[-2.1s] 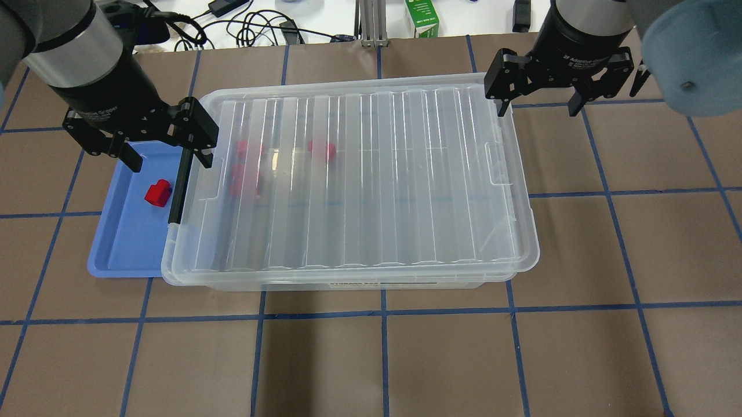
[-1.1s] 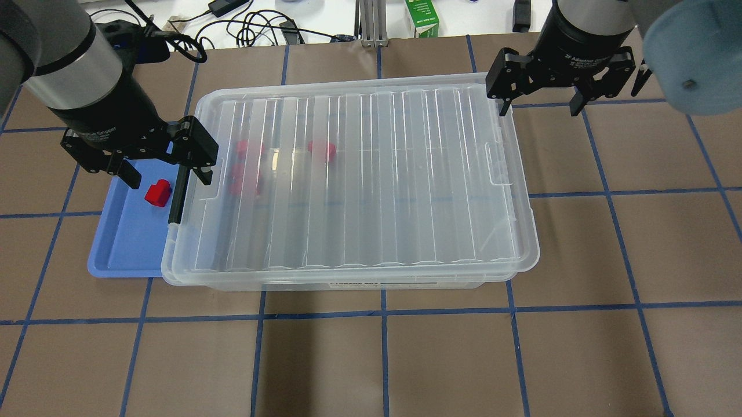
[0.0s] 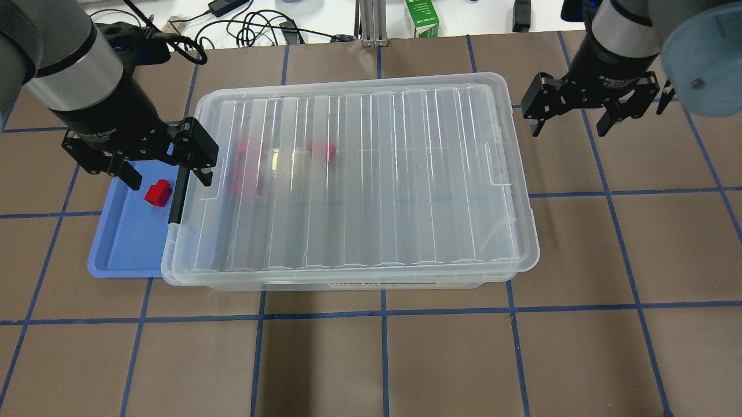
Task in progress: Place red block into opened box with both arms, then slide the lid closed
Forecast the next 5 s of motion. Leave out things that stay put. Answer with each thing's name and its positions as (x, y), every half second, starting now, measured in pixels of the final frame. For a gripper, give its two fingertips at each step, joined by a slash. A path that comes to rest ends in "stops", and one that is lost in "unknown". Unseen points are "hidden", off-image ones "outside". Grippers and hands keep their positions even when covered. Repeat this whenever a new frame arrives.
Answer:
red block: (158, 193) (158, 193) (158, 193) (158, 193) (158, 193) (158, 193) (158, 193) (156, 194) (139, 173) (112, 140) (135, 127)
clear ribbed plastic lid: (351, 178) (351, 178) (351, 178) (351, 178) (366, 178) (403, 176) (439, 174) (477, 174) (496, 174) stops
robot's left gripper: (143, 184)/(207, 180) (135, 177)/(197, 174) (98, 164)/(151, 165) (85, 163)/(130, 166) (103, 162)/(141, 168) (126, 175)/(160, 182) (140, 189)/(171, 196) (149, 196)/(168, 201) (139, 175)/(151, 178) (110, 143)/(125, 146) (121, 125)/(139, 126)
robot's right gripper: (537, 129)/(599, 130) (523, 164)/(576, 166) (512, 167)/(562, 167) (502, 165)/(552, 163) (522, 159)/(571, 156) (560, 155)/(610, 151) (596, 156)/(646, 148) (636, 155)/(688, 146) (659, 158)/(710, 148) (663, 158)/(715, 148) (670, 145)/(726, 135)

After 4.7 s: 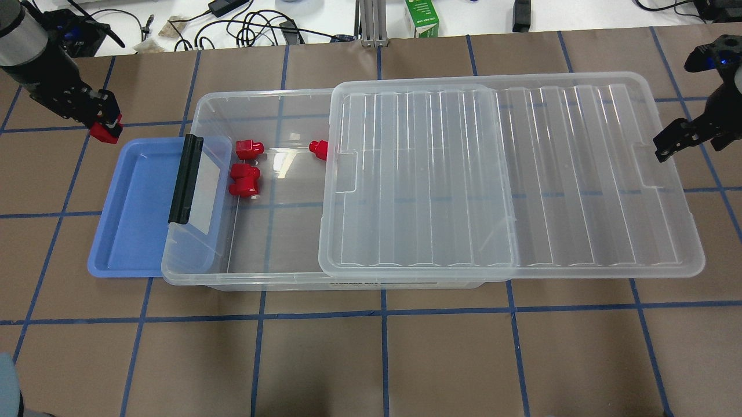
red block: (106, 130) (161, 125) (204, 155) (241, 185) (254, 196) (261, 202) (264, 210) (267, 214) stops
robot's left gripper: (104, 133)/(120, 135) (155, 126)/(173, 127) (217, 162)/(235, 162) (237, 189)/(254, 189) (251, 203)/(267, 202) (258, 209)/(273, 208) (262, 216)/(276, 215) (264, 222)/(279, 221) (258, 217)/(283, 216) (240, 184)/(281, 182) (210, 147)/(259, 144)
robot's right gripper: (664, 156)/(717, 146) (682, 126)/(741, 118) (705, 105)/outside (592, 91)/(660, 91) (532, 92)/(598, 92) (530, 91)/(596, 92) (530, 91)/(596, 92) (530, 91)/(595, 92) (529, 91)/(595, 92) (573, 85)/(639, 83) (690, 86)/outside

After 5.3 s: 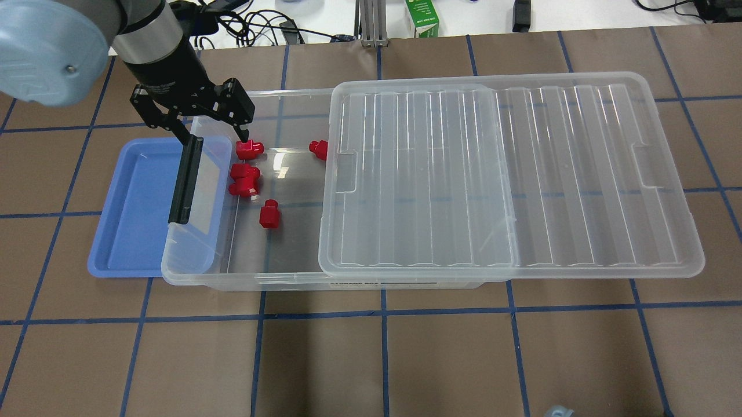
clear ribbed plastic lid: (501, 175) (501, 175) (491, 175) (475, 174) (442, 175) (402, 176) (381, 177) (361, 178) (351, 178) stops
robot's left gripper: (191, 142)/(244, 139) (183, 144)/(240, 140) (180, 161)/(237, 159) (169, 173)/(226, 176) (164, 172)/(220, 176) stops
robot's right gripper: outside (722, 153)/outside (693, 166)/outside (654, 159)/(705, 155) (614, 152)/(665, 151) (571, 146)/(623, 146) (540, 144)/(590, 144) (524, 144)/(575, 144) (531, 124)/(583, 123) (556, 98)/(621, 97) (532, 104)/(599, 104)

